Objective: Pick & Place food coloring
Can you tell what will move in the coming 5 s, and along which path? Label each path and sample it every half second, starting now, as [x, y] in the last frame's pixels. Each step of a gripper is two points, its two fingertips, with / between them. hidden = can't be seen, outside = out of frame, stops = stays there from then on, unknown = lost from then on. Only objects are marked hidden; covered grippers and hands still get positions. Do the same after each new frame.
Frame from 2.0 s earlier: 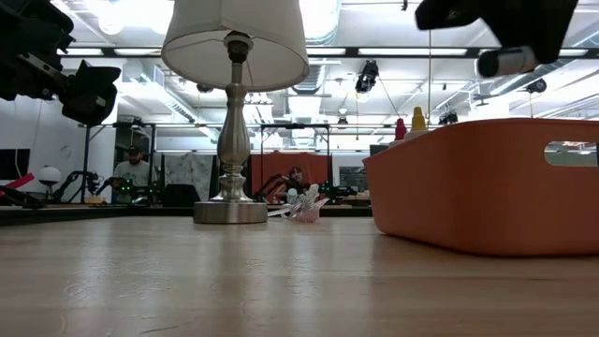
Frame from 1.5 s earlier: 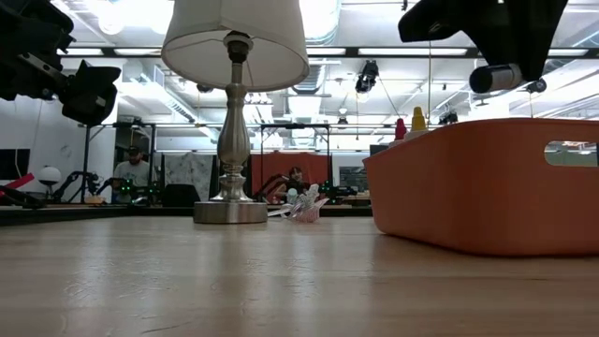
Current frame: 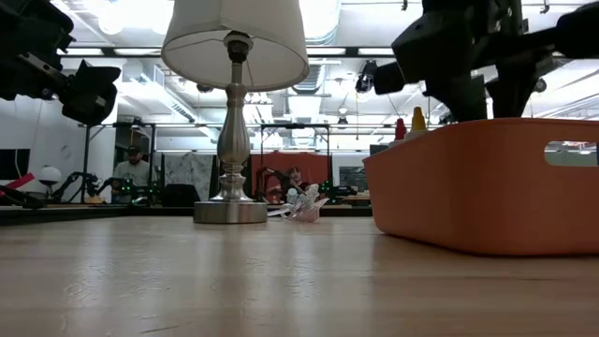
robot's right gripper: [499, 157]/[488, 156] [525, 157]/[513, 157] [511, 158]/[503, 157] [520, 167]/[508, 166] [527, 168]/[502, 165] [532, 143]/[505, 140] outside/[596, 54] outside outside outside outside

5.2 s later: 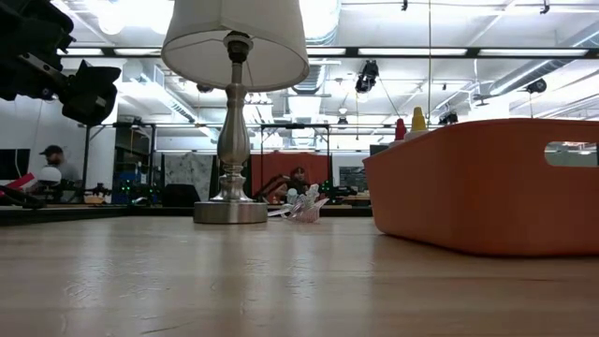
yellow food coloring bottle: hidden hidden hidden hidden hidden [544, 26] [463, 81] [452, 110] [441, 140] [434, 159] [433, 165]
robot's right gripper: outside outside outside outside outside outside [475, 39]/[457, 52] [463, 79]/[449, 87] [447, 107]/[437, 114] [442, 138]/[434, 141] [440, 147]/[429, 150]

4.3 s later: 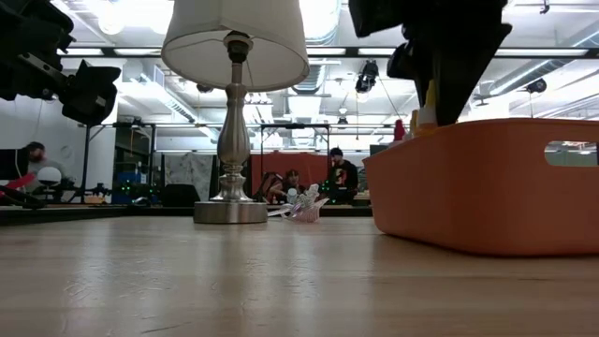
yellow food coloring bottle: [434, 157] [433, 163] [432, 168] stops
robot's right gripper: [441, 127]/[432, 131] [441, 148]/[433, 150] [445, 142]/[432, 147] [451, 82]/[439, 95] [450, 21]/[446, 41] [413, 40]/[422, 52] [409, 89]/[432, 89] [407, 145]/[433, 143] [416, 181]/[442, 178] [421, 185]/[440, 182] [421, 188]/[433, 187]

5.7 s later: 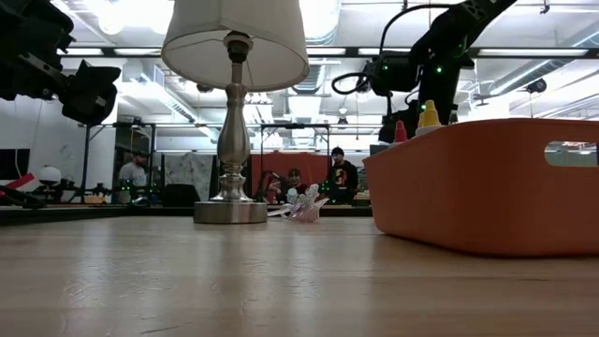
green food coloring bottle: hidden hidden hidden hidden [442, 57] [472, 28] [490, 47] [471, 78] [472, 124] [474, 154] [475, 165]
robot's right gripper: [410, 186]/[425, 184] [410, 195]/[425, 193] [414, 192]/[422, 191] [422, 137]/[428, 137] [437, 61]/[437, 66] [471, 21]/[460, 34] [486, 53]/[481, 66] [463, 88]/[469, 97] [450, 131]/[458, 135] [457, 164]/[464, 164] [466, 174]/[478, 174]

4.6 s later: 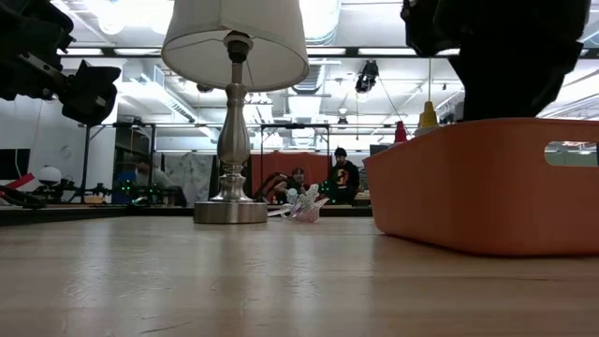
robot's right gripper: [461, 169]/[469, 169] [465, 171]/[479, 172] [463, 125]/[478, 138] [451, 43]/[456, 77] [417, 53]/[443, 78] [407, 83]/[440, 105] [399, 135]/[442, 144] [392, 170]/[436, 171] [386, 176]/[431, 178] [392, 192]/[438, 192] [378, 205]/[420, 207]

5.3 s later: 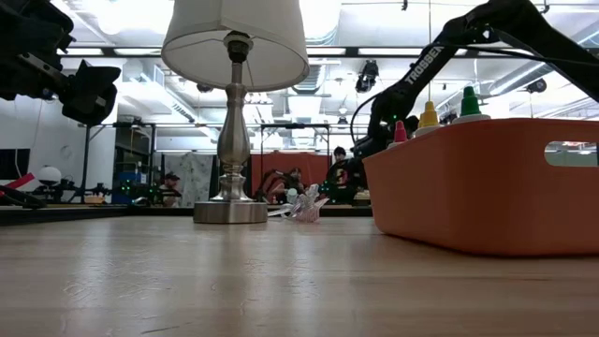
red food coloring bottle: hidden hidden hidden hidden hidden hidden [411, 147] [430, 97] [474, 46] [494, 49] [514, 53]
robot's right gripper: [378, 206]/[421, 208] [386, 212]/[431, 212] [393, 214]/[431, 214] [396, 217]/[425, 217] [402, 217]/[416, 218] [396, 193]/[408, 195] [394, 141]/[405, 144] [404, 89]/[414, 94] [438, 27]/[444, 37] [490, 9]/[494, 22] [487, 14]/[491, 27]

